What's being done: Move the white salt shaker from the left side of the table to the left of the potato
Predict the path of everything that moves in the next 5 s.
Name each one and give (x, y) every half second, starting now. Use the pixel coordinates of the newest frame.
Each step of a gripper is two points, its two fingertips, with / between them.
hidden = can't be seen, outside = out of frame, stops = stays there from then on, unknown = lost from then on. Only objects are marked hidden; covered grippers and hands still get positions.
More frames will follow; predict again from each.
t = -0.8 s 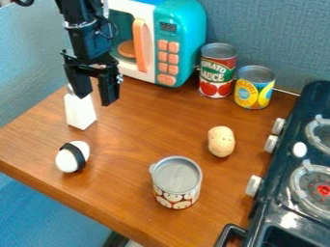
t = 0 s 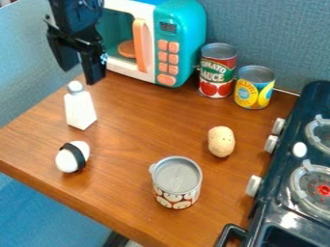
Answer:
white salt shaker: (79, 106) (79, 106) (79, 106) (79, 106) (79, 106) (79, 106) (78, 105) (77, 102) (93, 90) (144, 94) (180, 103)
black robot gripper: (70, 68)/(94, 82) (41, 57)/(67, 71) (52, 67)/(76, 80) (63, 72)/(86, 85) (65, 75)/(89, 87) (62, 81)/(85, 93) (61, 85)/(83, 96) (62, 85)/(82, 94) (80, 74)/(98, 82) (131, 78)/(149, 86) (168, 86)/(185, 95)

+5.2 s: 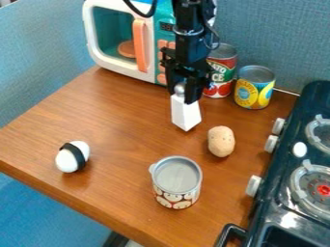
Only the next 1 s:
white salt shaker: (185, 108) (182, 112) (180, 113)
black robot gripper: (174, 93)/(190, 102) (172, 97)/(189, 106) (166, 103)/(192, 115)

